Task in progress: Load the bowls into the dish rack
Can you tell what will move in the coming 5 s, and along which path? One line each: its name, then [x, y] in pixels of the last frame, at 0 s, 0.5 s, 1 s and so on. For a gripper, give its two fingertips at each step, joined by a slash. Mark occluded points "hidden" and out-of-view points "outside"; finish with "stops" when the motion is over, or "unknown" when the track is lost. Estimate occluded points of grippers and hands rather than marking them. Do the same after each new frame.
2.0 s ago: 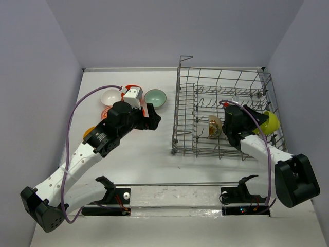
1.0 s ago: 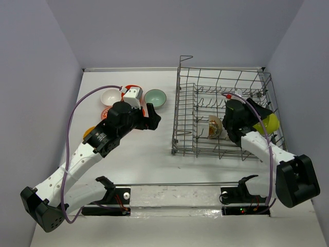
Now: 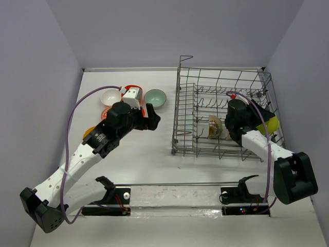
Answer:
lime green bowl: [268, 123] [269, 123] [269, 124] [268, 126] [265, 128] [263, 129] [262, 130] [261, 132] hidden hidden hidden
robot's left gripper: [143, 115]/[160, 117] [143, 115]/[159, 117] [142, 115]/[159, 117] [142, 115]/[159, 117] [142, 115]/[159, 117] [142, 115]/[159, 117] [142, 115]/[159, 117] [142, 114]/[159, 117] [142, 114]/[159, 117] [139, 114]/[157, 116] [132, 115]/[150, 115]
robot's right gripper: [270, 117]/[274, 114] [271, 119]/[272, 118] [272, 119]/[273, 119] [269, 121]/[269, 121] [264, 122]/[265, 122] [263, 122]/[264, 121] [261, 125]/[265, 121] [260, 127]/[266, 122] [258, 127]/[266, 123] [254, 111]/[265, 111] [245, 116]/[255, 118]

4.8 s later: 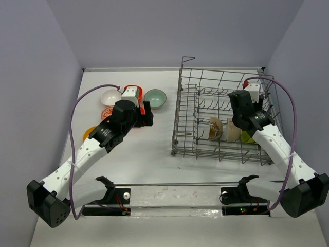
yellow bowl: [96, 138] [96, 138] [96, 138] [96, 138] [96, 138] [96, 138] [96, 138] [97, 136] [98, 129] [100, 117] [142, 106]
robot's left gripper: [134, 114]/[152, 115] [127, 114]/[145, 113] [107, 112]/[124, 106] [96, 117]/[112, 108] [88, 127]/[101, 115] [84, 148]/[93, 132] [88, 151]/[95, 135] [92, 154]/[97, 141] [93, 142]/[93, 142] [79, 122]/[79, 122] [141, 74]/[141, 74]
robot's right gripper: [246, 113]/[256, 114] [250, 118]/[258, 120] [239, 110]/[249, 113] [225, 112]/[234, 115] [213, 115]/[221, 116] [211, 119]/[219, 120] [212, 119]/[219, 120] [212, 120]/[220, 121] [211, 120]/[219, 121] [209, 114]/[217, 115] [222, 94]/[230, 96]

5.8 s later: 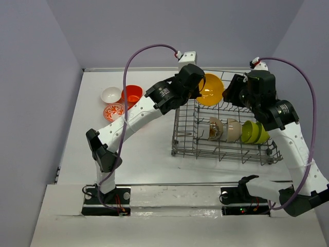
yellow bowl: [209, 90] [214, 90] [216, 90] hidden [267, 86] [270, 89] [266, 93] [265, 94] [264, 95] [262, 97] [261, 99]
robot's left gripper: [195, 88]/[195, 88] [201, 91]/[201, 91] [192, 96]/[211, 97] [148, 105]/[169, 106] [126, 117]/[145, 119] [127, 119]/[146, 121] stops
robot's right gripper: [224, 92]/[233, 94] [223, 93]/[223, 93] [233, 88]/[233, 88] [260, 83]/[260, 83] [275, 80]/[275, 80] [279, 83]/[279, 83] [272, 88]/[272, 88] [272, 89]/[272, 89] [271, 90]/[271, 90] [268, 92]/[268, 92] [263, 95]/[269, 93]

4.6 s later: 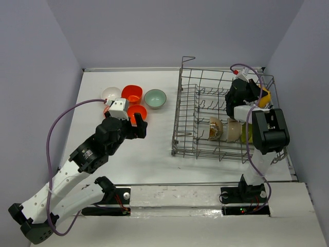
orange and white patterned bowl: [114, 113] hidden hidden hidden [114, 113] [114, 113] [114, 113] [111, 106] [106, 93] [134, 83] [161, 86]
robot's left gripper: [127, 121]/[146, 122] [127, 121]/[146, 122] [124, 119]/[143, 120] [116, 120]/[134, 117] [102, 121]/[116, 111] [102, 127]/[112, 117] [101, 122]/[107, 116] [107, 118]/[107, 118] [97, 105]/[97, 105] [137, 82]/[137, 82] [178, 86]/[178, 86]
robot's right gripper: [267, 93]/[268, 93] [263, 96]/[270, 93] [260, 90]/[274, 91] [252, 82]/[268, 86] [236, 94]/[249, 98] [229, 101]/[239, 104] [228, 102]/[238, 104] [227, 102]/[237, 104] [221, 102]/[230, 104] [213, 86]/[221, 87] [212, 84]/[221, 84]

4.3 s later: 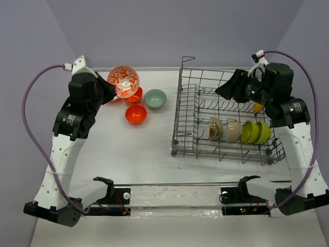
lime green bowl: [261, 132] [261, 132] [261, 132] [261, 132] [261, 132] [261, 132] [261, 132] [260, 134] [258, 139] stops
orange and white patterned bowl: [123, 82] [151, 85] [178, 88] [203, 90] [205, 91] [212, 93] [227, 91] [234, 90] hidden hidden [252, 93]
gray wire dish rack: [228, 115] [228, 115] [228, 115] [228, 115] [228, 115] [228, 115] [228, 115] [227, 117] [225, 121] stops
robot's left gripper: [112, 86]/[112, 86] [165, 88]/[165, 88] [188, 85]/[188, 85] [191, 89]/[191, 89] [187, 90]/[197, 90] [171, 86]/[191, 85] [166, 107]/[181, 108] [176, 117]/[176, 117] [170, 125]/[178, 125] [163, 113]/[182, 114] [118, 113]/[136, 112]
robot's right gripper: [215, 90]/[223, 91] [210, 83]/[218, 84] [212, 87]/[221, 88] [207, 91]/[213, 91] [213, 92]/[213, 92] [223, 91]/[223, 91] [242, 91]/[242, 91] [250, 90]/[250, 90] [251, 92]/[251, 92] [251, 94]/[251, 94] [255, 93]/[255, 93]

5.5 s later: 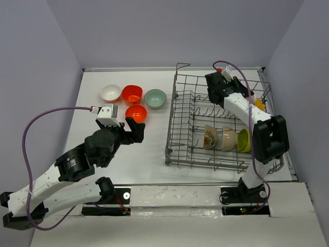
orange and white patterned bowl: [248, 97] [248, 95] [248, 96] [249, 97] [250, 97] [249, 97] [249, 97] [248, 98] [247, 100] [247, 102] [246, 104]

